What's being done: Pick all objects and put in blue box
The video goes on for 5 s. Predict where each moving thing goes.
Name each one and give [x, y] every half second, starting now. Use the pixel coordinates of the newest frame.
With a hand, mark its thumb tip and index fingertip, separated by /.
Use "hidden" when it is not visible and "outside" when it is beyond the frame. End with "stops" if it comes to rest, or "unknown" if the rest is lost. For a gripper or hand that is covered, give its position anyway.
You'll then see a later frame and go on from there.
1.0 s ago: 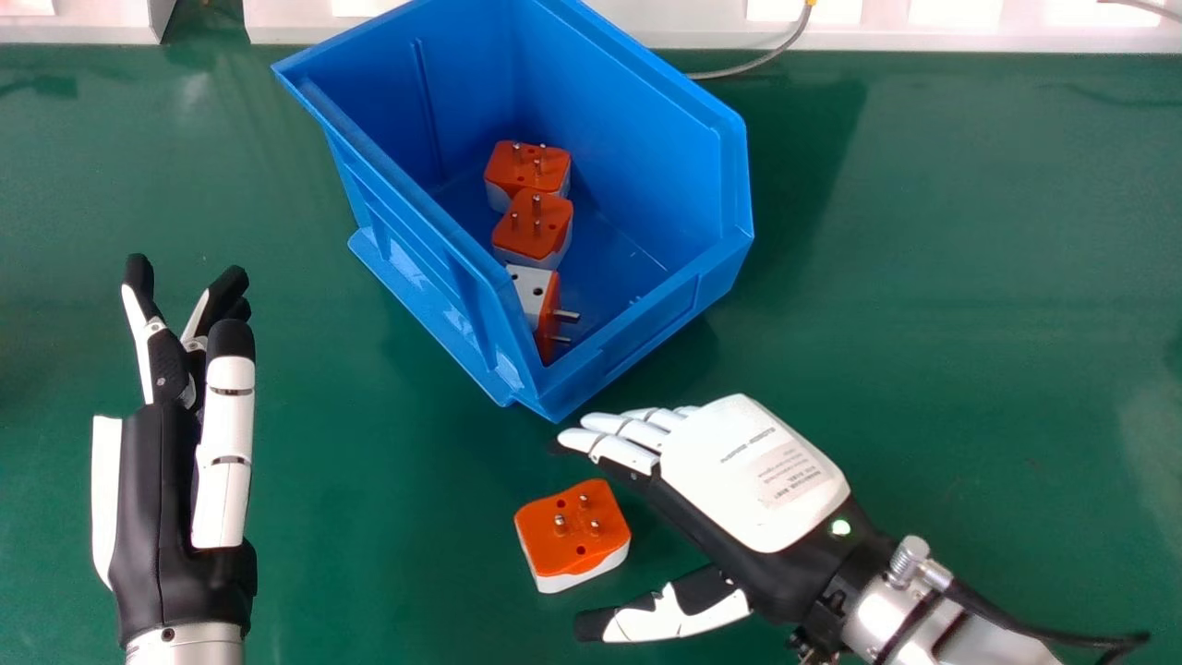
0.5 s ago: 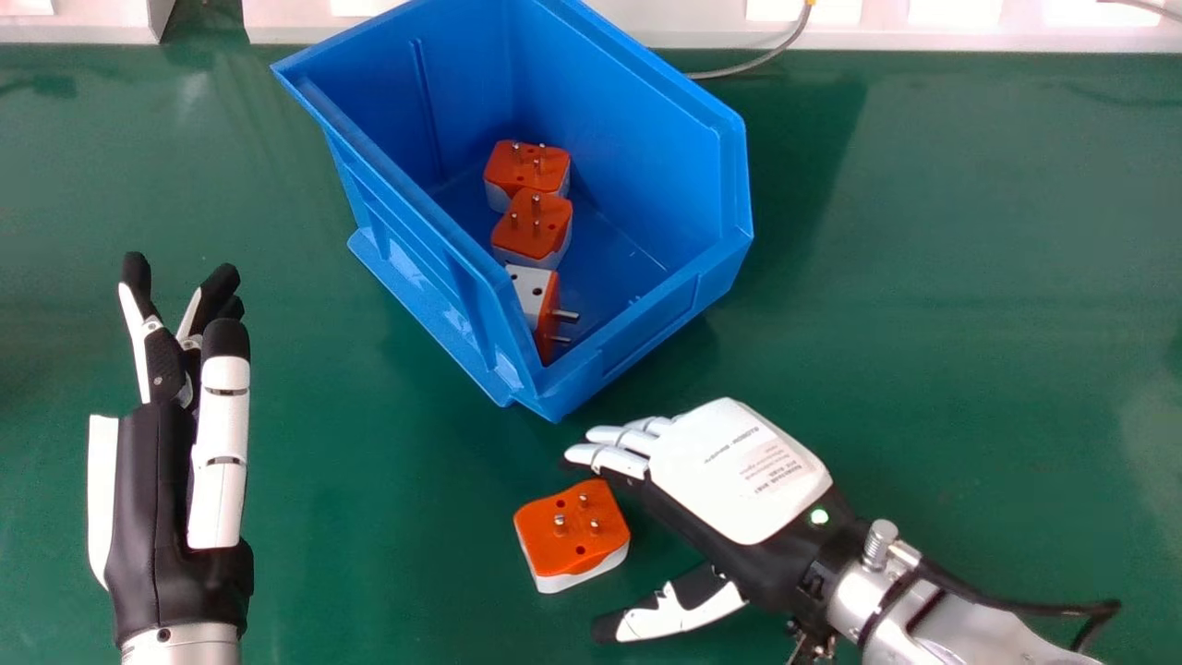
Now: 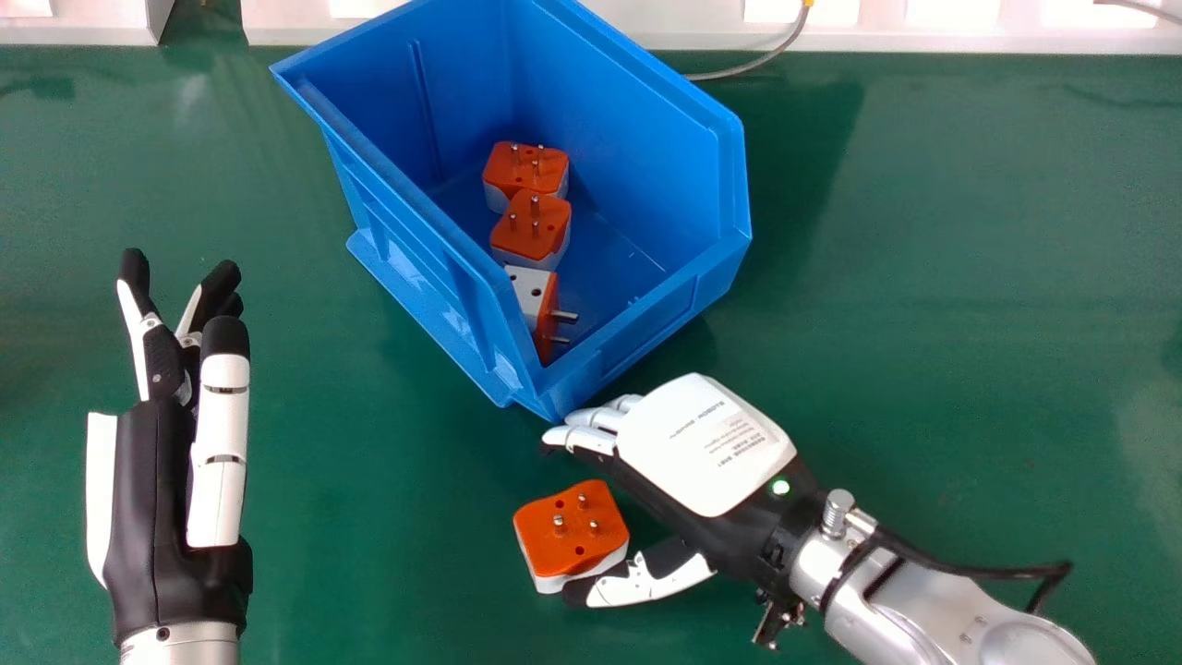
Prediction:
orange and white plug adapter: [573, 536] [569, 536] [598, 559] [627, 583] [688, 522] [661, 325] [592, 179] [553, 145] [547, 170] [532, 202] [475, 209]
orange and white plug adapter: [532, 233] [532, 233] [532, 233] [532, 233] [532, 233] [532, 233] [532, 233] [532, 233] [532, 233] [532, 233] [554, 222]
left robot hand: [225, 323]/[229, 270] [224, 323]/[225, 268] [221, 316]/[221, 260] [218, 309]/[217, 252] [216, 302]/[215, 245] [221, 294]/[225, 238] [219, 300]/[222, 243] [209, 318]/[215, 260] [205, 328]/[210, 272] [208, 331]/[210, 275] [221, 318]/[226, 264]
right robot hand: [569, 593]/[549, 449] [563, 589]/[541, 454] [597, 615]/[571, 487] [630, 640]/[601, 520] [685, 584]/[667, 467] [653, 390]/[648, 270] [587, 242]/[580, 125] [557, 202]/[543, 95] [558, 224]/[538, 122] [543, 251]/[528, 127] [488, 219]/[509, 24]

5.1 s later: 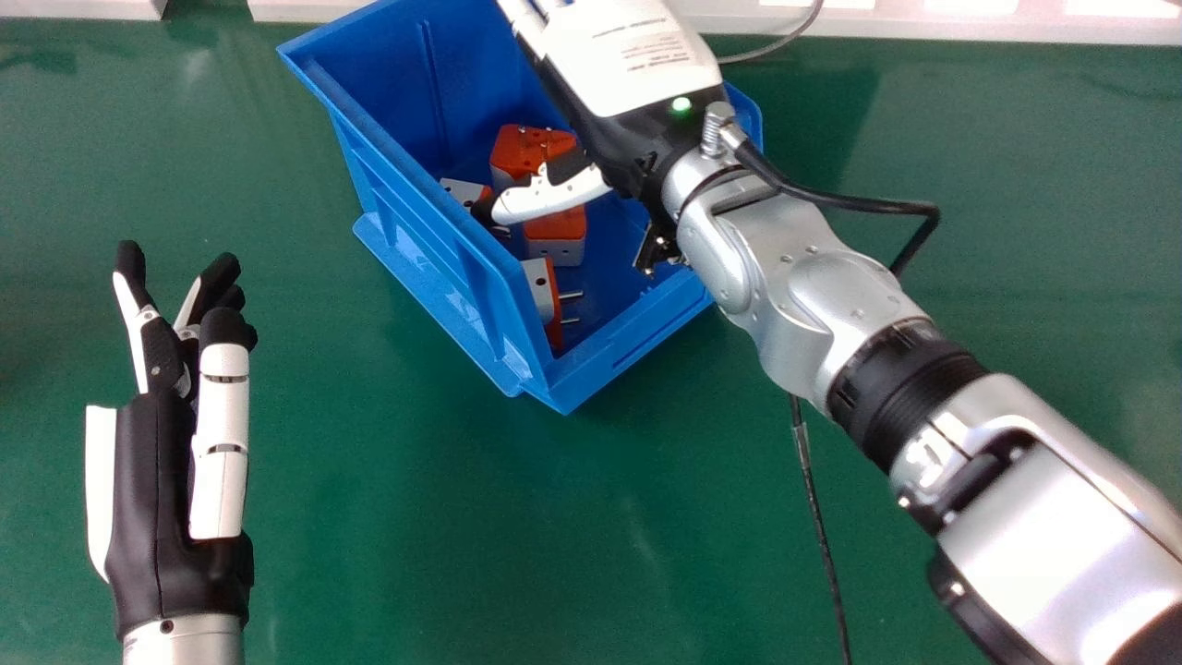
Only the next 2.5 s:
left robot hand: [224, 316]/[229, 262] [235, 299]/[238, 246] [249, 301]/[257, 249] [242, 308]/[248, 262] [221, 342]/[238, 291] [200, 375]/[228, 319]
right robot hand: [478, 211]/[506, 4] [556, 179]/[646, 7] [737, 316]/[881, 122] [929, 296]/[1008, 216] [937, 328]/[992, 245] [944, 360]/[976, 275]

